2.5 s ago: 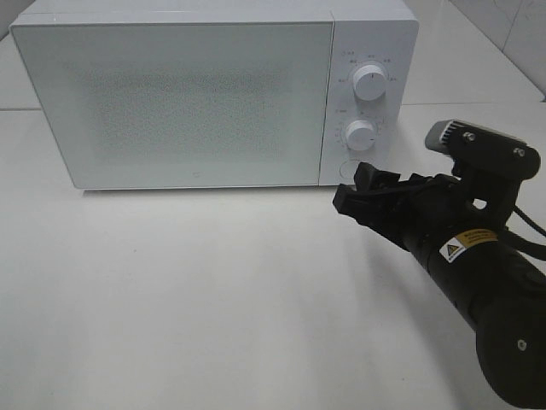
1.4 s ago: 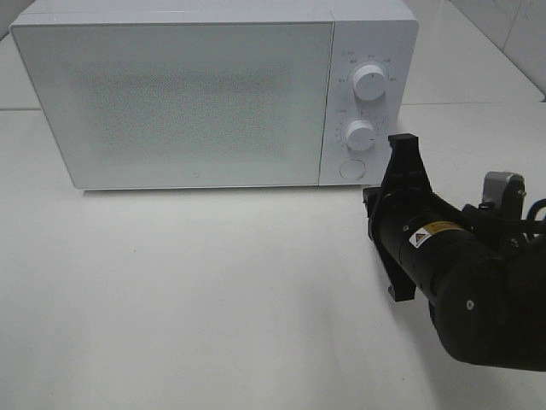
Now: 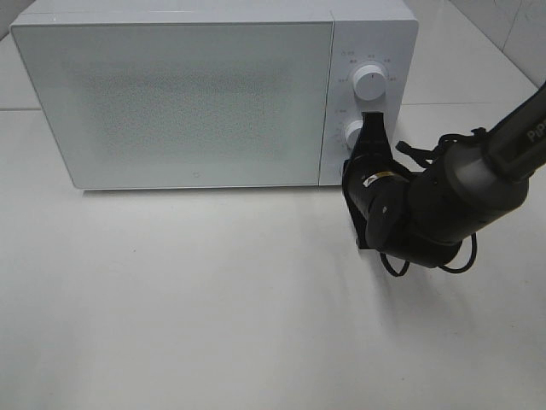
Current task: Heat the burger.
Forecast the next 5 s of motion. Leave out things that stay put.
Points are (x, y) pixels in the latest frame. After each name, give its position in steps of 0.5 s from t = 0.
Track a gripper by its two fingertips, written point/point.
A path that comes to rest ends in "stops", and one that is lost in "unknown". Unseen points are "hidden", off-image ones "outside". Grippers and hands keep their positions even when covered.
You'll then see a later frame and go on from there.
white microwave door: (182, 106) (182, 106) (182, 106) (182, 106) (174, 126) (137, 166) (72, 205) (60, 210) (49, 214) stops
right gripper: (350, 164)/(351, 173) (349, 164)/(350, 173) (349, 165)/(350, 174) (348, 166)/(349, 175) (349, 166)/(349, 175) (349, 166)/(350, 174) (349, 163)/(350, 172) (338, 165)/(341, 184) (326, 166)/(333, 196) (314, 249)/(343, 227) (360, 278)/(384, 265)

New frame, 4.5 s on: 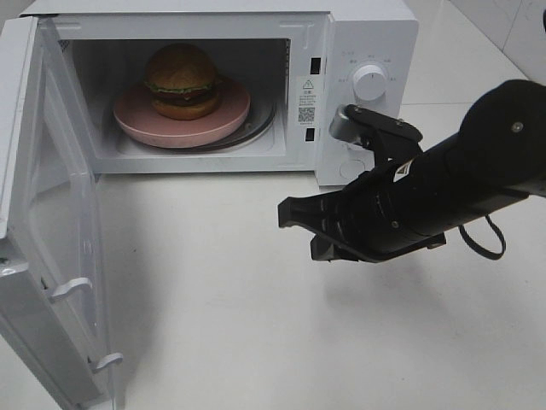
right gripper: (314, 249)/(343, 227) (360, 278)/(384, 265) (374, 244)/(399, 220) (350, 248)/(369, 220) (334, 226)/(350, 207) (301, 198)/(315, 180) (260, 187)/(268, 169) (231, 177)/(237, 160) (205, 166)/(213, 149) (196, 163)/(207, 142) (193, 162)/(205, 139)

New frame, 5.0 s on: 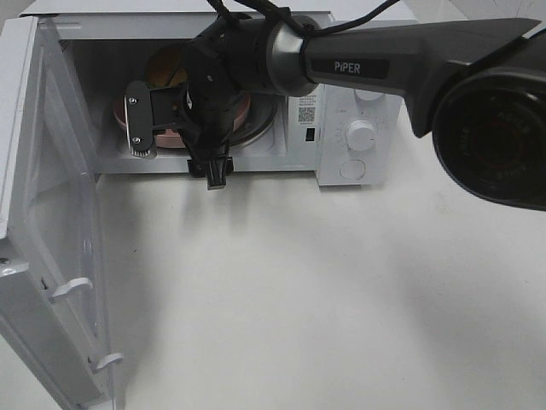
pink plate: (182, 112) (182, 112) (184, 114) (190, 118) (198, 133) (208, 139) (229, 148) (273, 173) (320, 188) (389, 208) (483, 243)
burger: (183, 82) (183, 82) (185, 83) (192, 85) (201, 98) (212, 103) (232, 109) (276, 132) (323, 142) (395, 156) (487, 190)
right gripper: (193, 162)/(205, 139) (192, 155)/(202, 138) (196, 152)/(203, 144) (201, 160)/(206, 152) (212, 179)/(217, 170) (229, 188)/(234, 179) (261, 203)/(266, 193) (312, 235)/(316, 225) (370, 260)/(373, 250) (435, 300)/(431, 285) (523, 346)/(517, 326)

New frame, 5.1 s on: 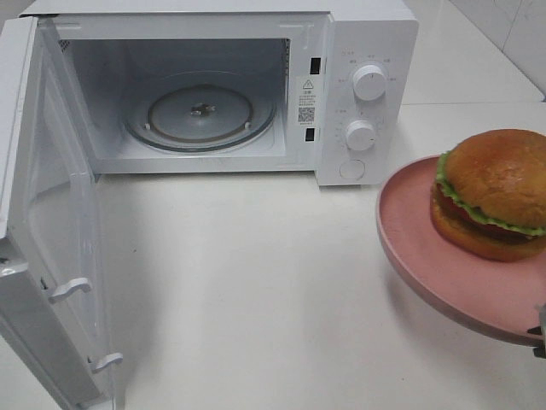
pink plate: (497, 248) (544, 242) hidden hidden hidden hidden hidden (544, 306) stops
right gripper: (536, 352)/(530, 331) outside outside outside outside (536, 332)/(544, 311) (531, 337)/(544, 318) (524, 337)/(544, 319) (509, 310)/(536, 291) (495, 249)/(529, 278) outside

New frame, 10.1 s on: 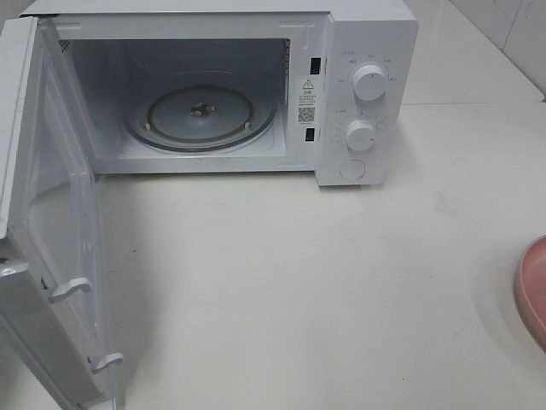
white microwave door: (47, 215) (62, 209) (113, 184) (160, 151) (180, 120) (181, 114) (182, 110) stops
left gripper: outside outside (61, 149)/(66, 156) (125, 127)/(129, 135) (195, 120)/(199, 127) (237, 94)/(242, 101) (279, 73)/(284, 79) (303, 73)/(308, 79) (303, 76)/(309, 82) (311, 123)/(318, 130) (317, 178)/(326, 184)

